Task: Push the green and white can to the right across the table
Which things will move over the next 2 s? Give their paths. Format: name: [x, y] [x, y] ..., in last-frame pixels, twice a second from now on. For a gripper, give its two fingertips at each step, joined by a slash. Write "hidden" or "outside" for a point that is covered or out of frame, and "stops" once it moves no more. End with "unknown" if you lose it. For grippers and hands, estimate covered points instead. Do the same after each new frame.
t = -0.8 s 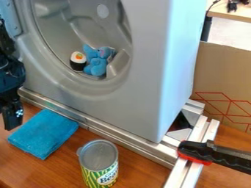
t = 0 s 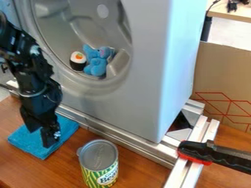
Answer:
green and white can: [99, 165] [99, 165] [101, 166] [115, 174] [129, 182]
black robot gripper: [49, 146]/[33, 131] [64, 147]/[48, 133] [77, 155]/[62, 140] [79, 160]/[63, 143] [81, 166]/[64, 145]

